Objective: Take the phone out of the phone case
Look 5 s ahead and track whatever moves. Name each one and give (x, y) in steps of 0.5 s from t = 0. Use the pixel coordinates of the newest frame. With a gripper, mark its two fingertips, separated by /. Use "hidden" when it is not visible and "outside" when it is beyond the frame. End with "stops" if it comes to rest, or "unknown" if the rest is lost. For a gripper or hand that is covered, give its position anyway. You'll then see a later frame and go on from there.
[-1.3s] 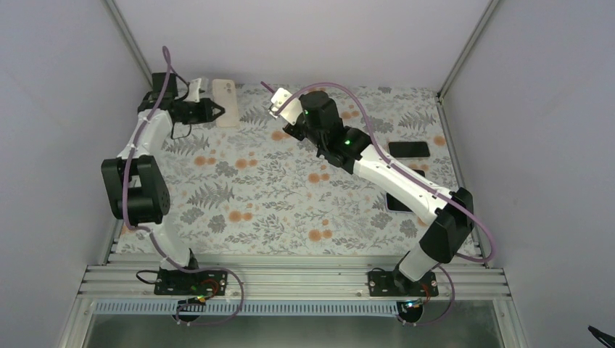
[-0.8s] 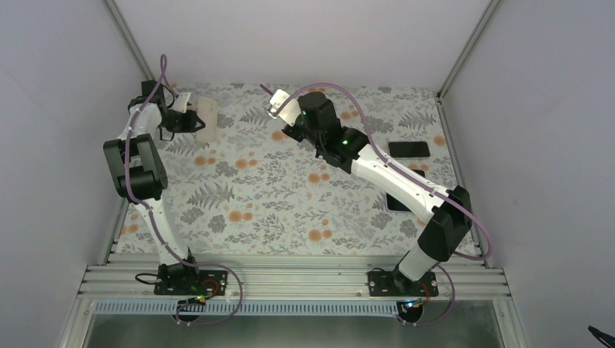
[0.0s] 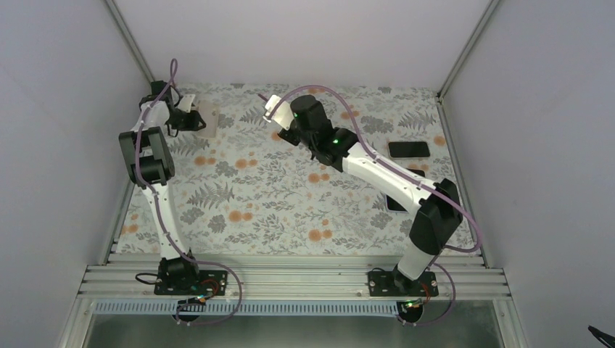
black phone with magenta edge: (272, 105) (269, 96) (267, 88) (264, 79) (263, 93) (262, 98) (261, 101) (253, 109) (236, 129) (218, 149) (206, 163)
robot's left gripper: (200, 126)/(205, 126) (185, 119)/(204, 119) (194, 72)/(210, 70) (234, 85)/(241, 78) (254, 91)/(259, 83) (256, 95)/(258, 90) (258, 99)/(258, 97) (250, 94)/(251, 93) (233, 115)/(234, 115) (213, 141)/(214, 141) (204, 160)/(205, 160)
robot's right gripper: (283, 112)/(283, 111) (281, 111)/(282, 110) (277, 96)/(278, 95) (269, 89)/(270, 88) (263, 105)/(264, 103) (261, 112)/(262, 111) (262, 120)/(263, 119) (256, 133)/(267, 109) (252, 153)/(266, 121) (251, 168)/(262, 134) (251, 167)/(262, 133)

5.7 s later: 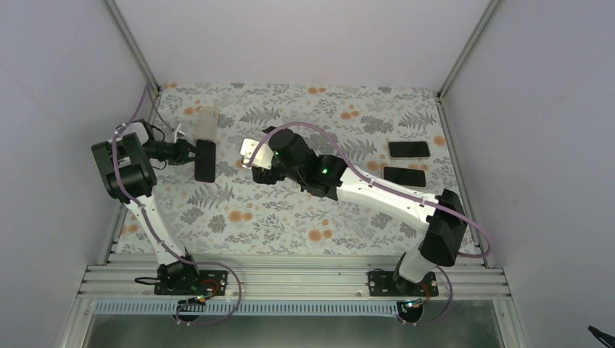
robot's left gripper: (203, 156)/(204, 155) (198, 159)/(202, 157) (190, 154)/(198, 152) (182, 140)/(206, 147) (216, 145)/(223, 169) (225, 150)/(224, 174) (221, 153)/(218, 177) (217, 153)/(214, 176) (225, 141)/(224, 167) (235, 111)/(246, 140) (240, 116)/(255, 140)
robot's right gripper: (254, 165)/(265, 131) (254, 164)/(266, 130) (255, 163)/(267, 129) (276, 141)/(293, 109) (282, 136)/(301, 105) (285, 135)/(304, 105) (287, 136)/(306, 106) (287, 136)/(306, 107) (297, 135)/(317, 106) (362, 133)/(387, 114) (398, 143)/(424, 142)

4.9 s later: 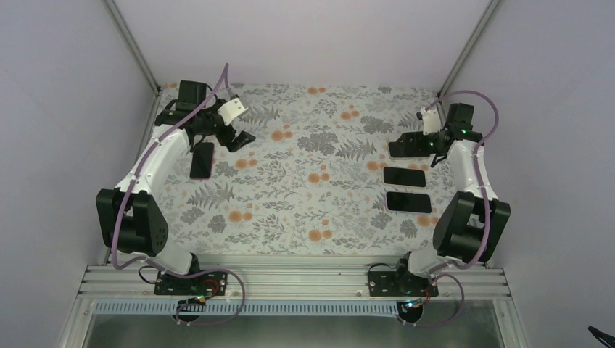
black phone in clear case: (408, 149) (408, 149) (406, 143) (403, 137) (379, 134) (368, 136) (367, 137) (370, 137) (374, 137) (381, 130) (386, 126)
robot's left gripper: (240, 114)/(255, 139) (239, 117)/(256, 140) (240, 117)/(257, 140) (241, 116)/(257, 140) (241, 116)/(257, 140) (241, 116)/(258, 140) (241, 116)/(258, 140) (239, 110)/(256, 133) (224, 86)/(249, 107) (235, 94)/(255, 115) (236, 98)/(255, 119)
robot's right gripper: (397, 143)/(423, 140) (398, 146)/(421, 154) (399, 147)/(420, 160) (397, 132)/(416, 144) (369, 132)/(392, 134) (354, 143)/(376, 134) (364, 148)/(384, 139) (367, 147)/(380, 141) (363, 148)/(380, 139) (380, 132)/(400, 120) (381, 129)/(401, 120)

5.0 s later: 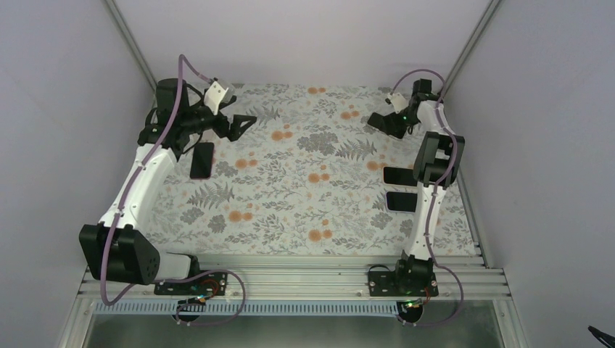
black phone in clear case: (386, 126) (385, 126) (382, 127) (380, 128) (379, 138) (357, 144) (342, 153) (337, 155) (337, 154) (331, 153) (317, 152)
robot's left gripper: (236, 98)/(255, 119) (236, 100)/(256, 120) (237, 100)/(256, 121) (237, 100)/(256, 121) (237, 103)/(257, 122) (238, 124)/(257, 134) (256, 144)/(271, 145) (261, 144)/(275, 146) (260, 145)/(275, 147) (265, 148)/(280, 148) (277, 152)/(289, 148)
robot's right gripper: (381, 129)/(400, 120) (379, 132)/(397, 125) (377, 144)/(396, 133) (377, 142)/(392, 134) (376, 150)/(391, 143) (355, 156)/(369, 147) (337, 168)/(350, 158) (335, 167)/(352, 153) (333, 160)/(345, 151) (327, 160)/(340, 151) (312, 159)/(324, 149)

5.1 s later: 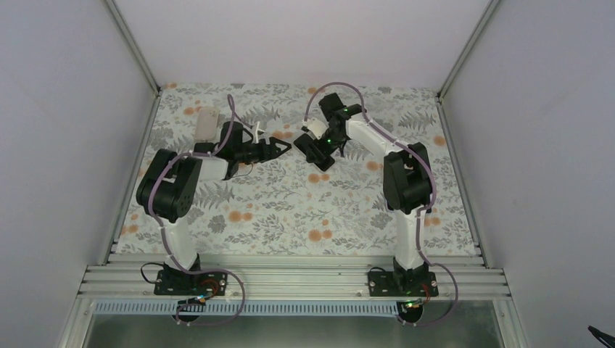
black phone in clear case: (314, 152) (302, 158) (296, 155) (290, 153) (288, 161) (293, 172) (295, 169) (296, 152) (296, 135) (296, 130) (297, 129)
robot's left gripper: (281, 150)/(291, 146) (291, 150)/(293, 148) (287, 145)/(288, 145) (282, 133)/(283, 134) (282, 148)/(282, 150) (289, 157)/(289, 159) (292, 160)/(292, 163) (278, 129)/(279, 151) (267, 137)/(267, 161) (272, 141)/(273, 158) (273, 142)/(275, 153)
robot's right gripper: (309, 160)/(321, 149) (298, 165)/(309, 154) (291, 159)/(305, 143) (298, 154)/(307, 136) (304, 163)/(307, 144) (294, 179)/(294, 169) (292, 177)/(293, 175) (292, 162)/(292, 160) (294, 131)/(293, 130) stops

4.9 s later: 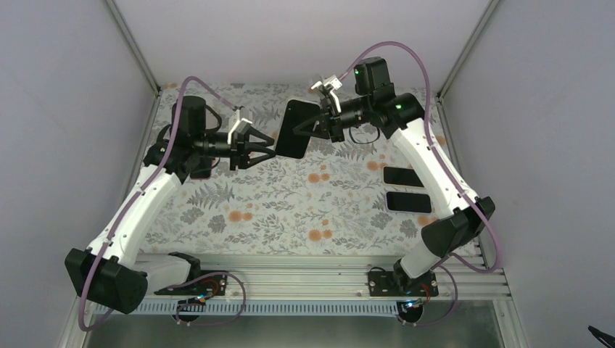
black phone in clear case: (297, 129) (299, 131) (300, 135) (302, 136) (304, 144) (311, 131) (310, 125) stops
robot's left gripper: (273, 142)/(274, 153) (275, 146)/(275, 155) (276, 152)/(275, 161) (277, 150)/(277, 157) (270, 136)/(272, 139) (273, 141)/(274, 156) (275, 136)/(274, 157) (278, 132)/(278, 150) (279, 132)/(278, 152) (281, 133)/(280, 151) (280, 131)/(282, 140)
robot's right gripper: (294, 130)/(293, 129) (296, 133)/(295, 131) (297, 138)/(296, 136) (299, 136)/(298, 134) (301, 145)/(300, 143) (309, 132)/(308, 131) (308, 127)/(307, 125) (306, 128)/(305, 126) (305, 130)/(304, 129) (305, 131)/(304, 129) (302, 126)/(301, 125)

